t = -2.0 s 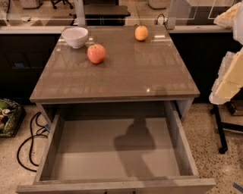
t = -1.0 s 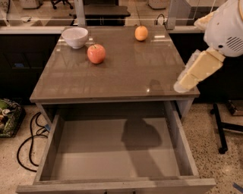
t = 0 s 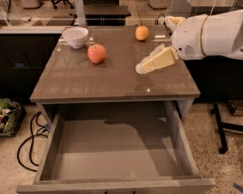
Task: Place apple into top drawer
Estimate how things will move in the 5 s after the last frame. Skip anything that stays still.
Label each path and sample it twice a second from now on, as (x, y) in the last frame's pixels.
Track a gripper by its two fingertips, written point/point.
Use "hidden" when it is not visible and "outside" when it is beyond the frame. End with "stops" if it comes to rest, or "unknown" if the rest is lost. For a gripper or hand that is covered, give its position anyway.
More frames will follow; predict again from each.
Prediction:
red apple: (96, 53) (96, 53) (96, 53) (96, 53) (96, 53) (96, 53) (96, 53) (95, 54) (90, 56) stops
robot gripper: (138, 70)/(166, 19) (127, 63)/(154, 18) (116, 57)/(142, 17) (105, 53)/(130, 18) (96, 55)/(120, 25) (88, 59)/(112, 31) (82, 67)/(104, 40) (83, 63)/(99, 43) (83, 59)/(93, 46) (82, 59)/(92, 46) (83, 59)/(94, 44)

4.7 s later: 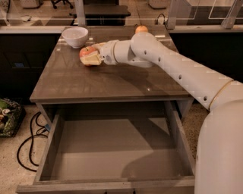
red apple: (89, 56) (92, 54) (94, 53) (100, 63) (105, 78) (108, 91) (110, 97) (113, 106) (115, 124) (113, 132) (112, 135)
robot gripper: (82, 59)/(92, 46) (84, 58)/(95, 44) (86, 57)/(97, 42) (92, 70)/(103, 52) (97, 86)/(109, 66) (101, 101)/(112, 79) (103, 107)/(115, 85) (105, 117)/(117, 94) (107, 136)/(118, 113) (107, 143)/(116, 120) (105, 146)/(115, 124)

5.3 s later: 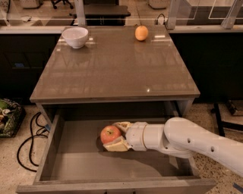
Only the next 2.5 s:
red apple: (111, 136) (109, 138) (107, 139) (106, 139) stops
robot gripper: (104, 146)/(114, 125) (103, 147)/(112, 127) (102, 148)/(110, 128) (101, 149)/(109, 129) (100, 149)/(108, 130) (100, 159)/(114, 123)

